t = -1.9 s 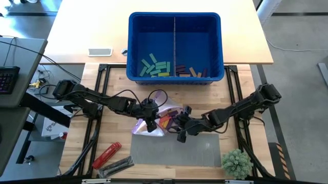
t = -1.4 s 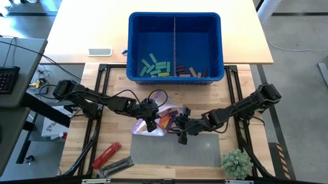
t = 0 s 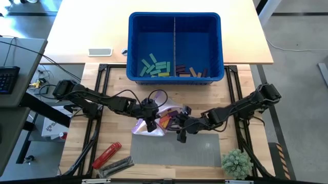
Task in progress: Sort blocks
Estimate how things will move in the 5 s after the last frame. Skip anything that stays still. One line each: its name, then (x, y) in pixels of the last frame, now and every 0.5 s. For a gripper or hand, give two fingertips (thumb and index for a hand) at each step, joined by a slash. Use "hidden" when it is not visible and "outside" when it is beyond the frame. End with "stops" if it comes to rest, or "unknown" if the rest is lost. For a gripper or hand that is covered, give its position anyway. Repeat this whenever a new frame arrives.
human hand: outside outside outside outside outside outside outside outside (218, 177)/(223, 170) (215, 170)/(220, 163) (208, 160)/(215, 152)
robot's right gripper: (170, 128)/(171, 120) (172, 122)/(175, 115) (170, 117)/(172, 109) (170, 117)/(172, 109) (170, 117)/(172, 109) (170, 115)/(171, 107) (175, 86)/(177, 77) (174, 57)/(177, 50) (175, 47)/(179, 41) (183, 59)/(184, 54) (182, 69)/(180, 64)

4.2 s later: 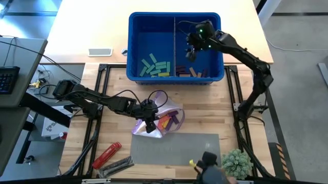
purple block: (180, 67) (180, 67) (180, 67) (180, 67) (181, 66) (186, 58) (188, 69) (186, 96) (184, 123) (177, 122) hidden
human hand: (218, 177)/(223, 170) (212, 166)/(218, 159) (207, 156)/(213, 149) (206, 153)/(213, 145) (207, 154)/(214, 147) (218, 158)/(226, 151) outside outside outside outside outside
robot's right gripper: (183, 50)/(185, 44) (183, 64)/(183, 59) (182, 69)/(181, 64) (181, 67)/(180, 61) (182, 64)/(182, 62) (189, 61)/(189, 59) (199, 52)/(199, 49) (197, 86)/(196, 82) (189, 124)/(188, 121) (176, 123)/(177, 120) (167, 118)/(171, 111)

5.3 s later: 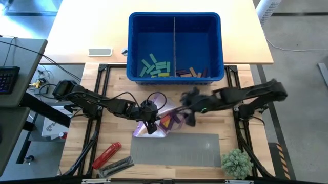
human hand: outside outside outside outside (208, 177)/(222, 165) (208, 175)/(223, 162) (207, 175)/(221, 163) (208, 174)/(218, 163) (209, 174)/(217, 164) (212, 170)/(219, 159) (214, 166)/(221, 155)
robot's right gripper: (176, 114)/(178, 104) (193, 69)/(200, 61) (189, 56)/(196, 50) (188, 58)/(195, 53) (190, 62)/(196, 57) (192, 62)/(197, 56) (191, 65)/(197, 60) (192, 72)/(195, 65) (192, 78)/(194, 71) (193, 72)/(196, 65) (190, 47)/(195, 38)

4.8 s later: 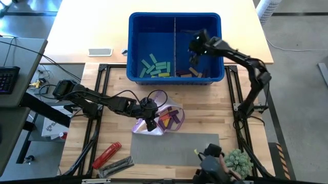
robot's right gripper: (190, 57)/(194, 50) (193, 40)/(198, 31) (196, 50)/(202, 42) (190, 59)/(194, 51) (185, 64)/(189, 55) (184, 65)/(188, 56) (185, 67)/(189, 58) (185, 66)/(190, 58) (185, 62)/(191, 55) stops

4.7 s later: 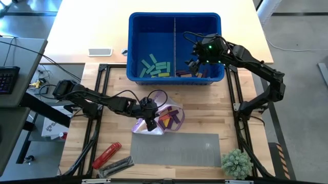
robot's right gripper: (185, 62)/(190, 55) (185, 62)/(190, 55) (185, 62)/(190, 55) (185, 63)/(190, 53) (188, 64)/(191, 53) (197, 95)/(200, 84) (193, 123)/(195, 112) (183, 113)/(186, 102) (190, 60)/(195, 51) (192, 48)/(201, 44) (186, 58)/(194, 56)

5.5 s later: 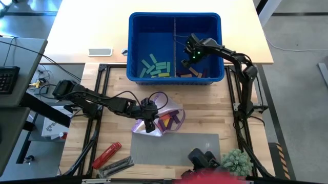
translucent lilac pouch: (160, 117) (160, 113) (160, 113) (160, 113) (160, 113) (160, 114) (159, 117) (158, 120) (157, 122) stops
purple block: (162, 125) (162, 122) (162, 122) (162, 122) (162, 122) (162, 123) (161, 126) (158, 130) hidden hidden (156, 134)
orange block: (194, 72) (194, 72) (194, 72) (197, 70) (199, 58) (196, 94) hidden hidden hidden hidden hidden
robot's left gripper: (159, 116)/(159, 116) (160, 112)/(160, 112) (160, 111)/(160, 111) (159, 111)/(159, 111) (159, 111)/(159, 111) (159, 114)/(159, 114) (159, 116)/(159, 116) (157, 125)/(157, 125) (155, 130)/(155, 130) stops
robot's right gripper: (185, 67)/(191, 63) (190, 70)/(197, 65) (189, 72)/(194, 68) (193, 69)/(195, 68) (193, 55)/(195, 53) (193, 82)/(194, 79) (181, 126)/(181, 123) (161, 142)/(161, 139) (158, 129)/(158, 126) (163, 134)/(162, 123) (177, 136)/(179, 125)

